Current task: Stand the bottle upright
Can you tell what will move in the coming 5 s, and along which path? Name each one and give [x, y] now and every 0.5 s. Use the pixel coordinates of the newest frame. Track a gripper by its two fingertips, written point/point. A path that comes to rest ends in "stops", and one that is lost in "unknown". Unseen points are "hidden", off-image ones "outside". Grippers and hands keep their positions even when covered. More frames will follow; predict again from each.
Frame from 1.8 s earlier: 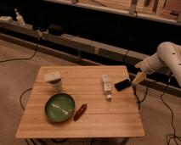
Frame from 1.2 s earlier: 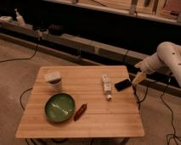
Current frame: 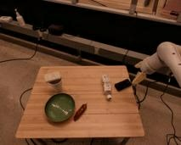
robot's right gripper: [134, 83]/[137, 69] [134, 83]/[137, 69] [136, 86]/[131, 70] [137, 88]/[124, 74] [136, 87]/[121, 74] [134, 87]/[117, 77] [133, 86]/[116, 78] [124, 79]/[107, 76] [117, 83]/[101, 83] [116, 86]/[101, 87] [112, 90]/[100, 92]

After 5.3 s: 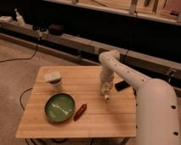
clear plastic bottle with white cap: [106, 87] [106, 86] [106, 85] [106, 86] [106, 85] [105, 83] [102, 84] [101, 84] [104, 84] [106, 81] [107, 77]
robot's right gripper: [110, 91]/[102, 91] [109, 91]/[105, 91] [109, 91]/[105, 91] [108, 91]/[105, 91] [108, 90]/[105, 89] [109, 87]/[106, 86] [103, 88]/[100, 86] [102, 89]/[99, 86] [104, 88]/[102, 84] [103, 80]/[104, 77] [106, 76]/[108, 73]

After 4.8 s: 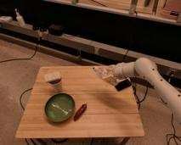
clear plastic bottle with white cap: [106, 76] [109, 78] [107, 80] [104, 83] [101, 92] [101, 95] [101, 94] [105, 98] [103, 97] stops
robot's right gripper: [105, 76]/[106, 72] [109, 78]/[111, 75] [109, 78]/[111, 74] [107, 82]/[109, 80] [103, 91]/[105, 88] [103, 97]/[106, 87] [103, 100]/[108, 85] stops

